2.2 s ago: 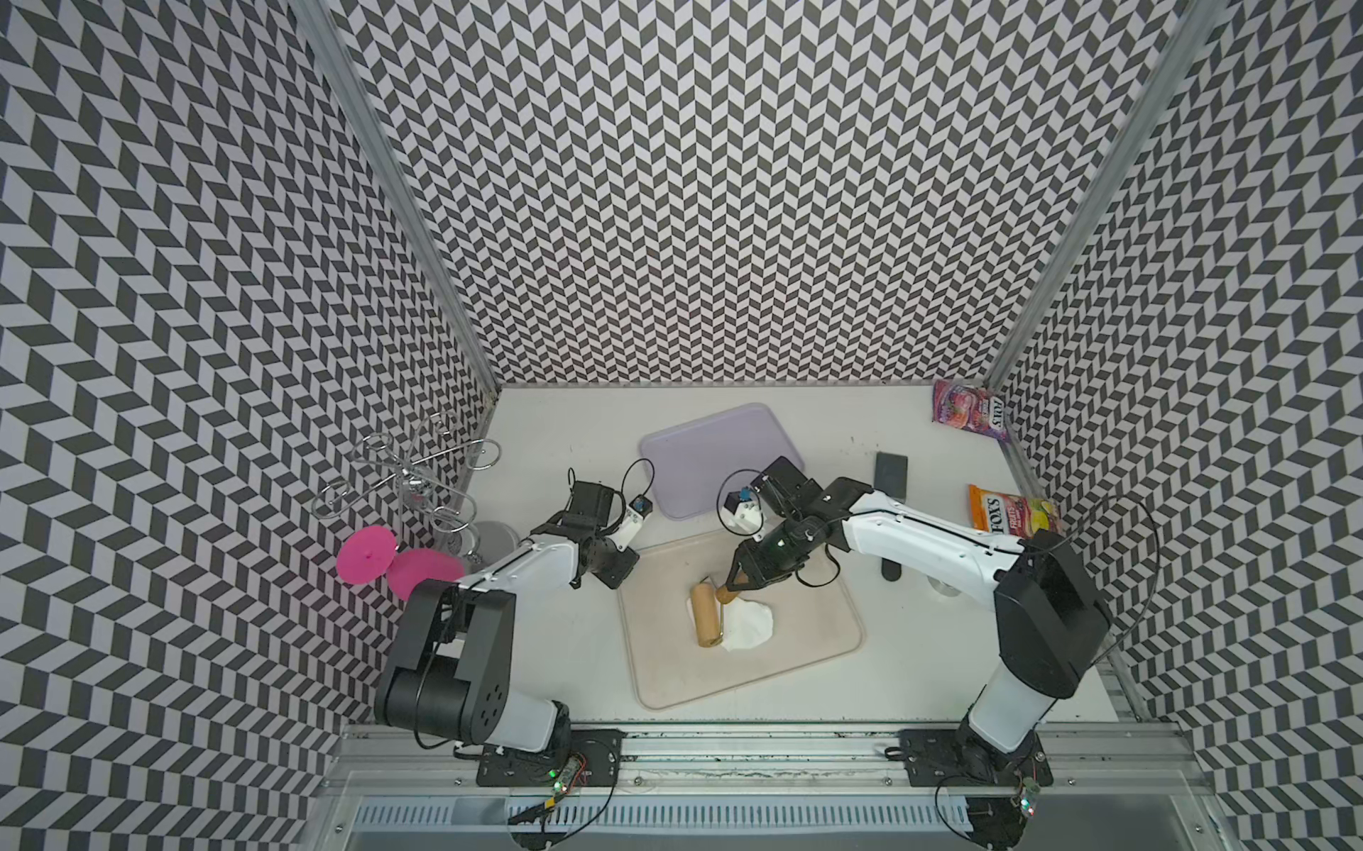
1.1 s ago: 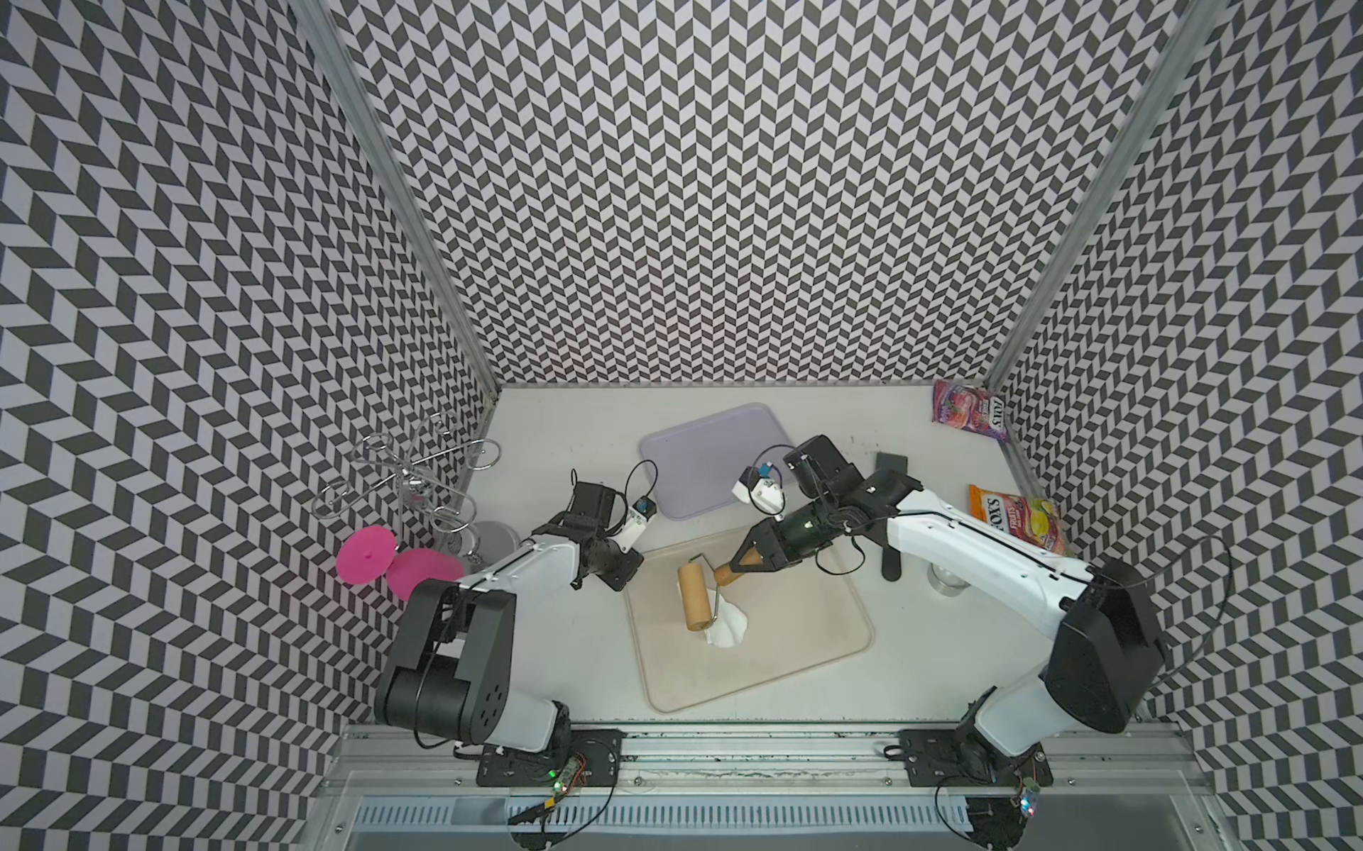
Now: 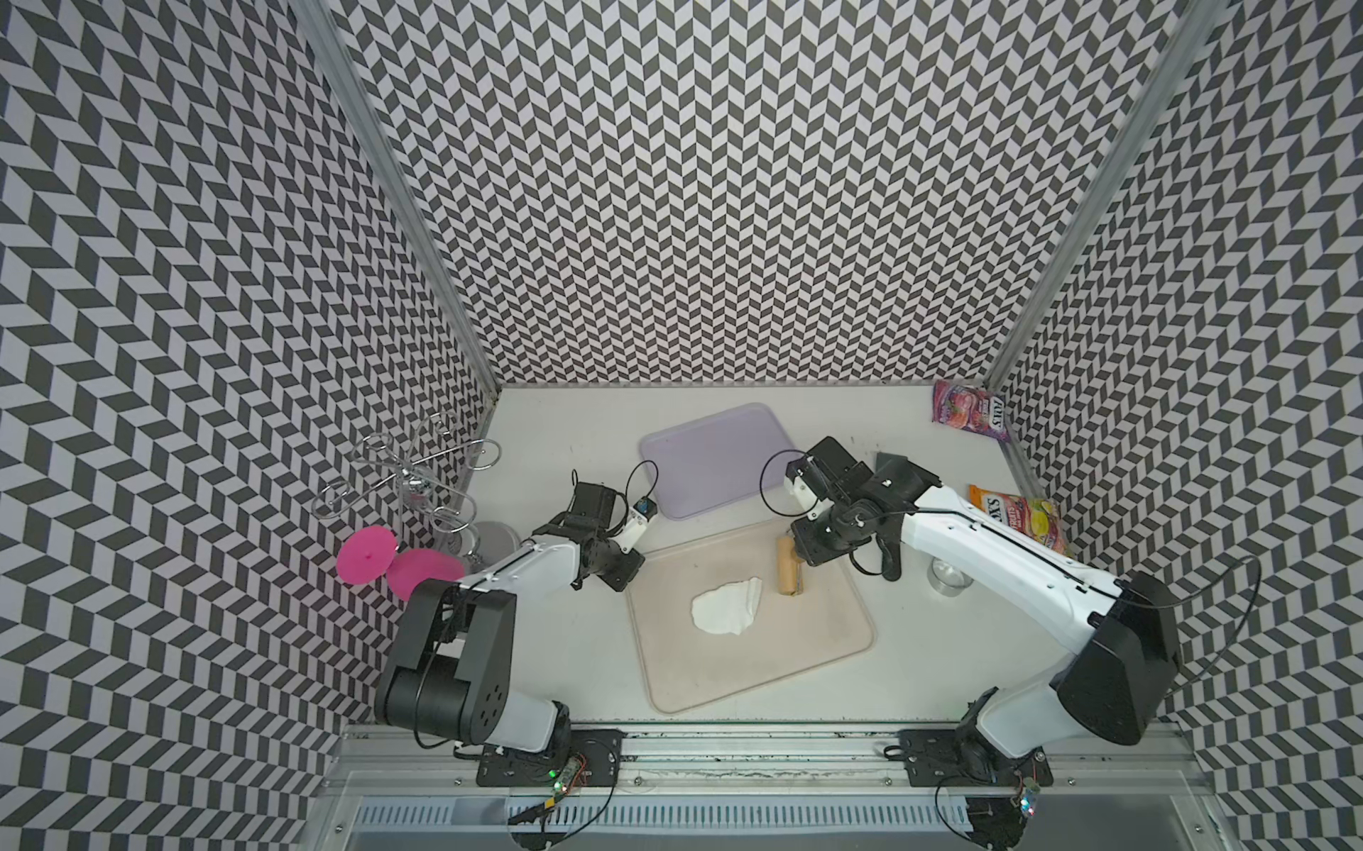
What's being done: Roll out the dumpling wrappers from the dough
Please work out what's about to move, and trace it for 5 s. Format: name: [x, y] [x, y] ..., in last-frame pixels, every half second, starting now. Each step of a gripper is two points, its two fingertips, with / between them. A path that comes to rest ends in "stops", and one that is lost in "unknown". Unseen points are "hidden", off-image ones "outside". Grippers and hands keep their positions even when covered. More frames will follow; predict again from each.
wooden dough roller: [794, 560] [750, 577] [758, 591] [775, 585] [768, 559] [767, 570] [753, 585] [743, 593] [734, 594] [698, 599] [703, 606]
robot's right gripper: [797, 552]/[812, 546] [763, 561]/[776, 556] [773, 576]/[786, 572] [787, 570]/[800, 566] [788, 545]/[800, 541] [781, 555]/[794, 551] [769, 575]/[781, 570] [755, 580]/[767, 574] [744, 582]/[756, 576] [711, 586]/[722, 580] [718, 588]/[728, 582]

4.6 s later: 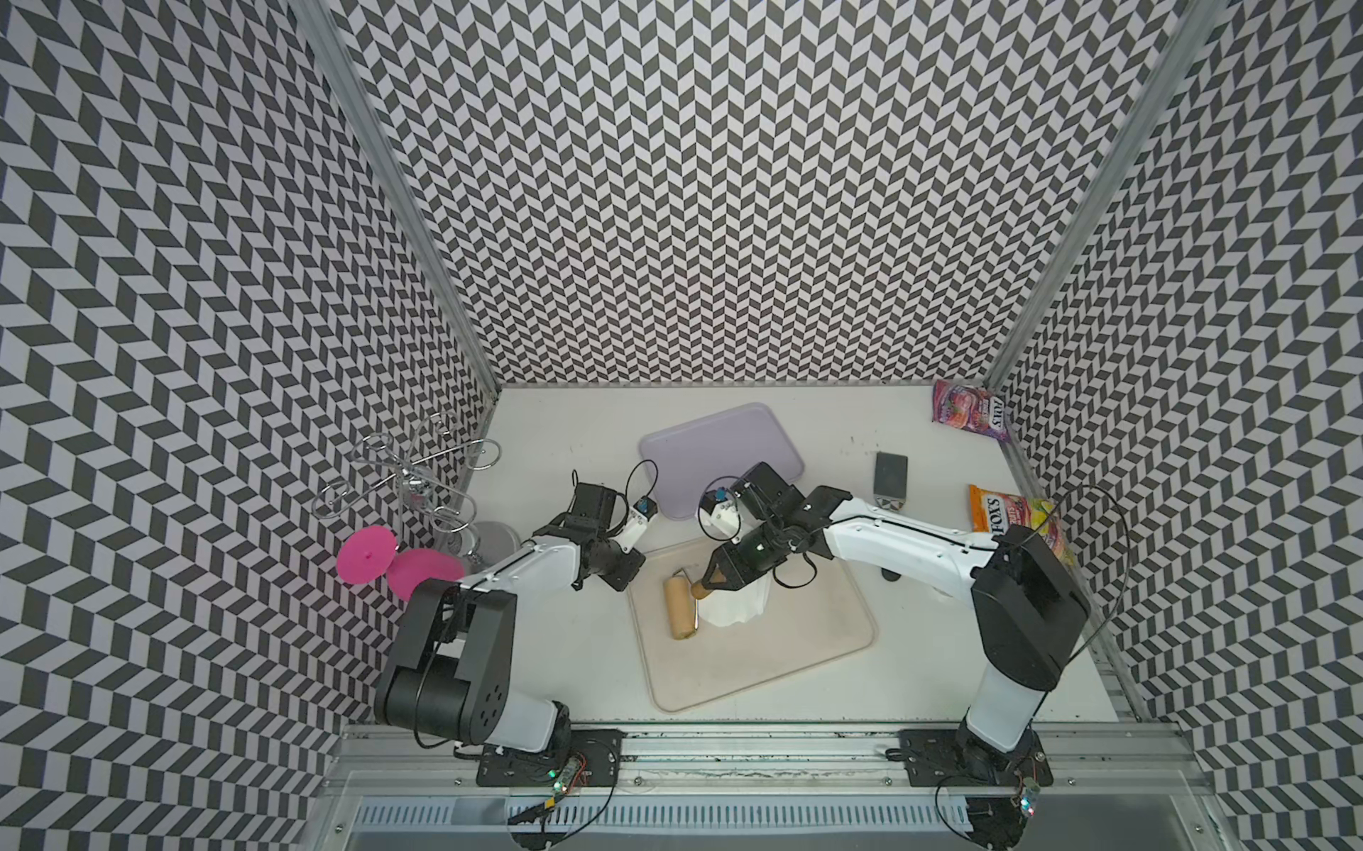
wooden dough roller: [690, 600] [707, 600] [723, 580] [722, 594] [703, 597] [684, 604] [726, 564] [743, 579] stops
robot's right gripper: [707, 587]/[718, 581] [722, 582]/[732, 576] [743, 567]/[753, 561] [735, 580]/[746, 573] [714, 582]/[725, 575] [696, 587]/[705, 580] [740, 552]/[751, 546] [753, 567]/[765, 560] [732, 572]/[743, 565] [731, 566]/[741, 559] [757, 575]/[769, 568]

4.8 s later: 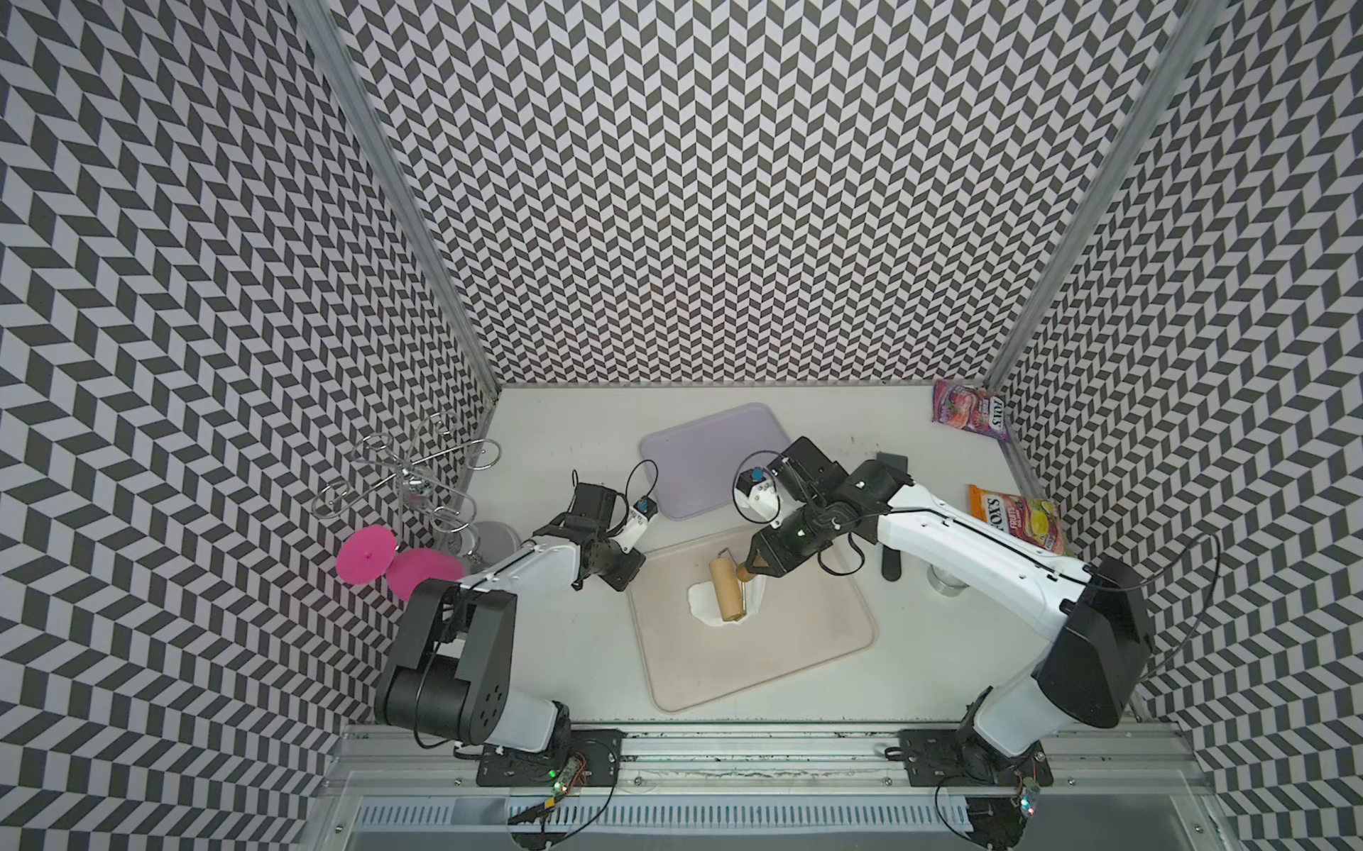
wooden dough roller: [735, 583] [735, 588] [735, 593] [718, 598] [696, 604] [692, 610] [735, 573] [745, 579] [757, 575] [773, 544] [785, 521]
robot's right gripper: [748, 568]/[759, 561] [754, 577]/[766, 569] [742, 582]/[754, 574] [738, 583]/[750, 575] [712, 590]/[722, 582] [701, 603]/[710, 596] [764, 565]/[775, 561] [765, 564]/[777, 561] [775, 560]/[788, 557] [799, 547]/[812, 543] [806, 523]/[821, 527]

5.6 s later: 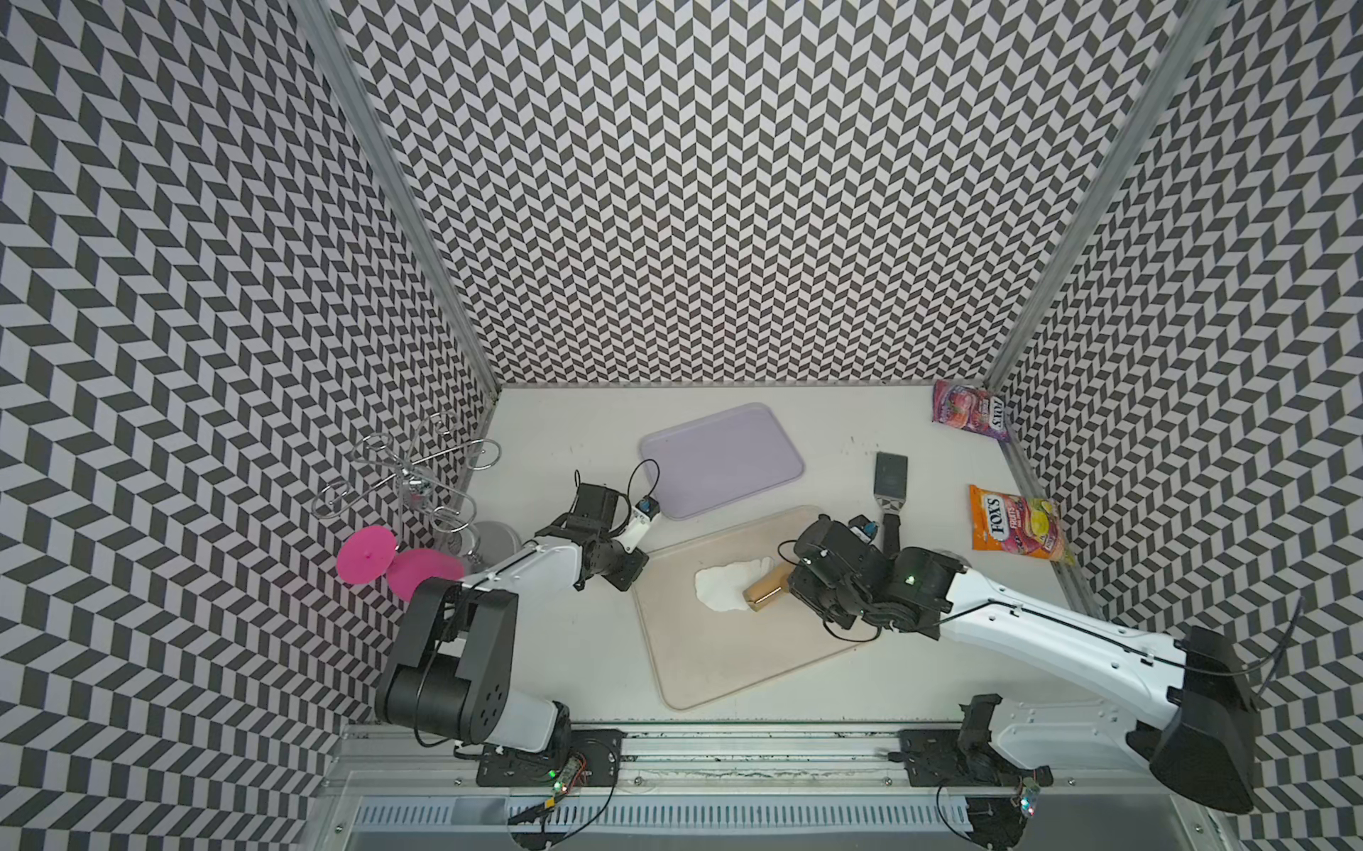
wooden dough roller: [777, 587] [775, 594] [775, 585] [779, 568] [767, 555] [755, 541] [750, 541] [752, 549] [753, 556] [766, 560] [784, 553]
robot's right gripper: [791, 578]/[804, 589] [787, 584]/[799, 597] [774, 571]/[786, 584] [786, 559]/[799, 572] [769, 555]/[782, 567] [763, 539]/[774, 552] [754, 524]/[766, 535] [781, 475]/[794, 479] [762, 543]/[775, 540] [781, 552]/[794, 550] [803, 539]/[817, 537]

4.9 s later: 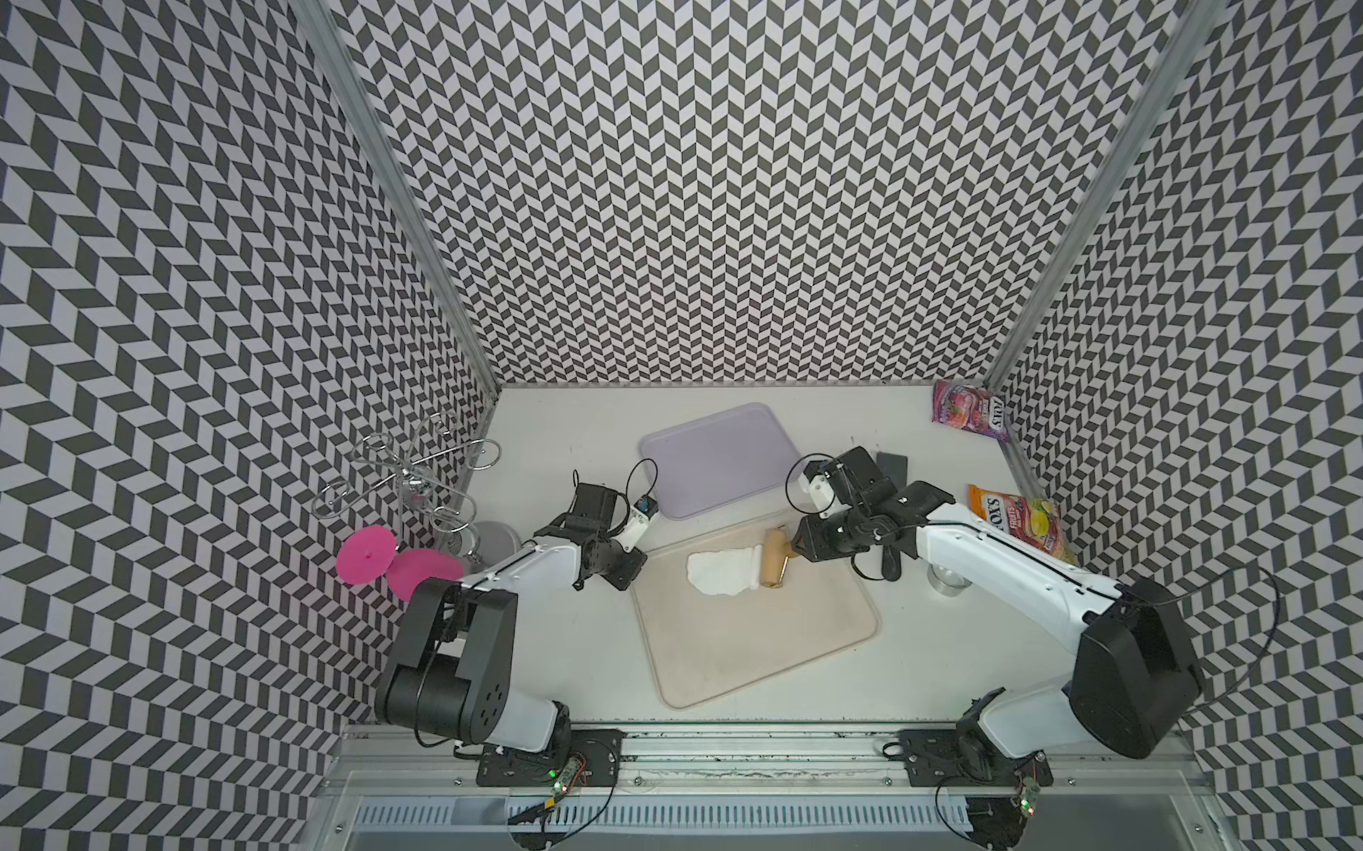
wooden dough roller: [779, 555] [801, 543] [790, 552] [782, 564] [801, 558] [768, 564] [759, 562] [752, 556] [745, 530] [758, 545] [762, 545]
robot's right gripper: [796, 546]/[810, 544] [809, 536]/[824, 534] [776, 546]/[788, 543] [803, 551]/[815, 551] [817, 543]/[830, 543] [780, 549]/[793, 545] [772, 549]/[785, 545] [761, 548]/[773, 544] [761, 518]/[773, 513] [769, 532]/[782, 528] [779, 533]/[792, 531]

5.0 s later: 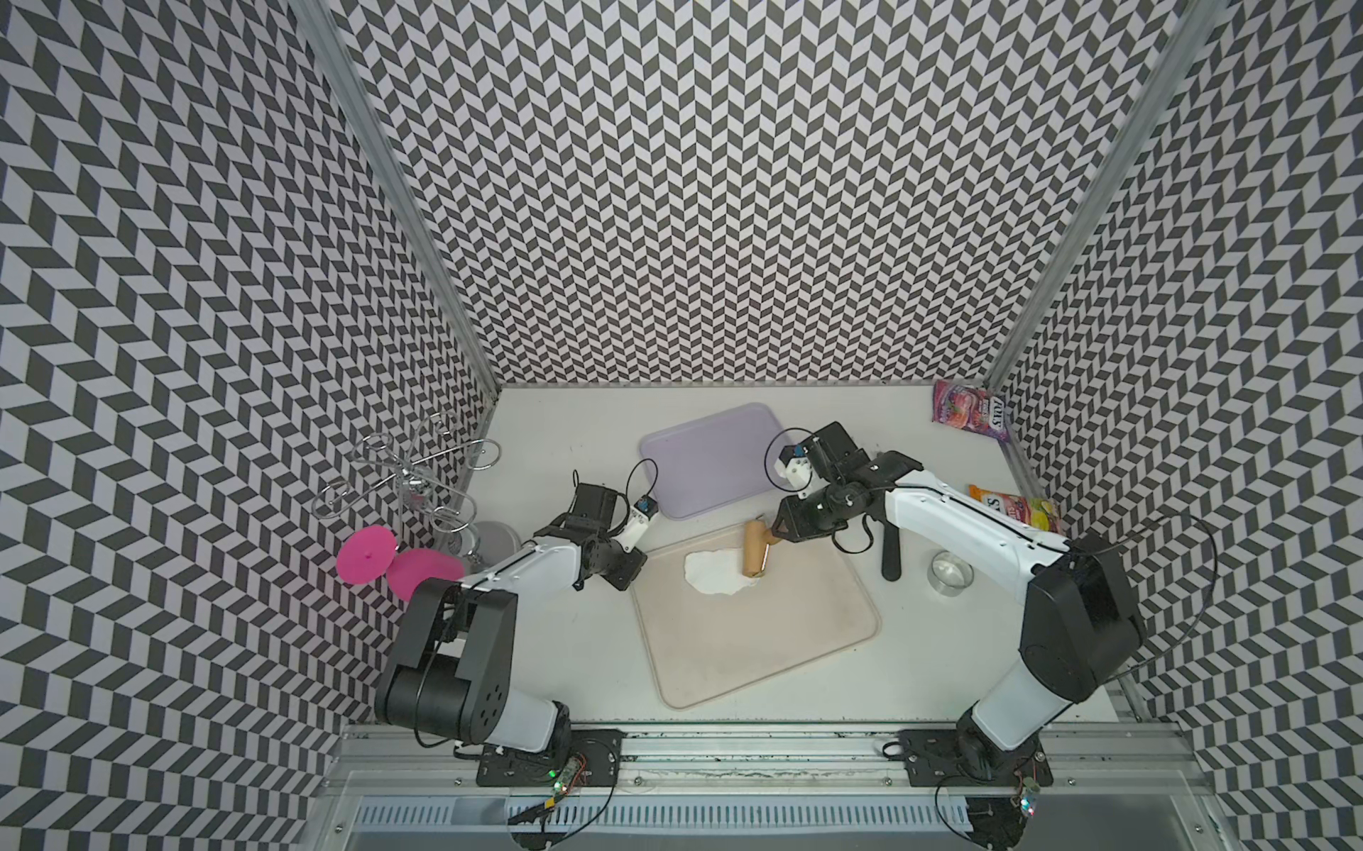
wooden dough roller: [762, 545] [774, 544] [786, 543] [777, 531] [767, 529] [779, 533] [797, 533] [737, 559] [730, 582] [772, 576] [797, 572]
robot's right gripper: [779, 533]/[792, 531] [790, 534]/[804, 532] [815, 531]/[830, 529] [783, 513]/[796, 513] [779, 524]/[793, 524] [791, 530]/[805, 530] [824, 523]/[840, 523] [746, 554]/[758, 550] [743, 571]/[755, 566] [789, 567]/[803, 564] [794, 538]/[808, 535]

